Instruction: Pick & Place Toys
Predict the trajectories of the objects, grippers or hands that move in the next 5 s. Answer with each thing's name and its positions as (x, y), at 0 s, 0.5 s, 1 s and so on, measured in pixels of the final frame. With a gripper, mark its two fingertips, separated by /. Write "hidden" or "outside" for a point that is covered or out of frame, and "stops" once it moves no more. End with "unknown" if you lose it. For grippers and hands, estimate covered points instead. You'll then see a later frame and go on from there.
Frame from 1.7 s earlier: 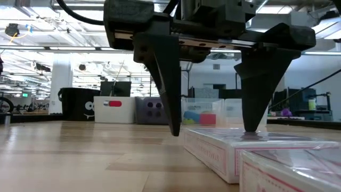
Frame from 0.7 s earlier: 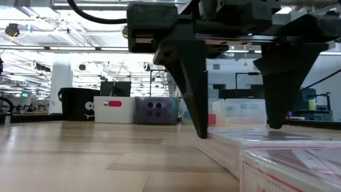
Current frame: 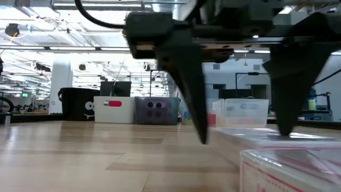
red playing card box: (282, 149) (304, 149) (313, 149) (324, 142) (333, 117) (299, 109) (228, 41) (180, 43) (198, 42) (202, 48) (228, 66)
red playing card box: (309, 179) (309, 179) (309, 179) (313, 179) (330, 179) stops
robot's left gripper: outside outside outside outside outside outside outside outside (138, 7)/outside outside outside
robot's right gripper: (209, 151)/(290, 144) (235, 152)/(312, 139) (258, 139)/(334, 123) outside outside outside (216, 77)/(227, 77) (174, 53)/(178, 53) (192, 46)/(195, 45) (199, 55)/(201, 53) (221, 78)/(224, 76)

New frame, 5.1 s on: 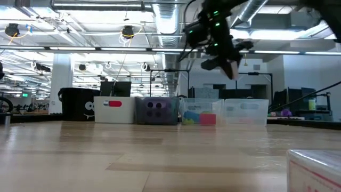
red playing card box: (233, 69) (233, 79) (233, 88) (229, 105) (228, 109) stops
robot's right gripper: (229, 78)/(232, 77) (237, 89)/(240, 89) (229, 90)/(232, 91) (223, 88)/(235, 93) (208, 66)/(221, 72) (208, 10)/(213, 32) outside outside outside outside outside

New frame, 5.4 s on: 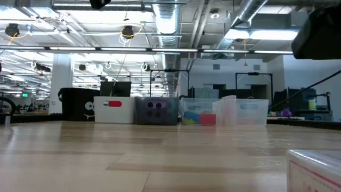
red playing card box: (330, 179) (331, 175) (331, 171) (331, 167) (313, 156) (295, 144) (283, 117) (284, 116) (259, 78) (201, 29) (197, 36)
robot's right gripper: outside outside outside outside outside/(292, 142) (273, 124)/(263, 109) (274, 157)/(266, 133) (258, 159)/(261, 145) (256, 109)/(257, 107) (179, 42)/(182, 42) (190, 41)/(192, 40)

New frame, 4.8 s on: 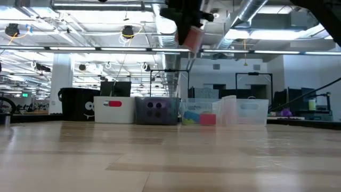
red playing card box: (190, 38) (208, 33) (228, 31) (244, 39) (247, 81) (254, 108) stops
robot's left gripper: outside outside outside (133, 4)/outside (140, 3)/outside (139, 6)/outside outside (103, 19)/(105, 2) (108, 47)/(114, 33) (108, 60)/(114, 47) (105, 72)/(109, 58)
robot's right gripper: (181, 45)/(184, 45) (199, 40)/(202, 40) (204, 35)/(207, 35) (231, 41)/(234, 41) (233, 77)/(236, 78) (223, 82)/(238, 86) (232, 6)/(239, 26) (258, 0)/(259, 21) (283, 21)/(271, 41) (280, 54)/(271, 70) (275, 58)/(267, 72)

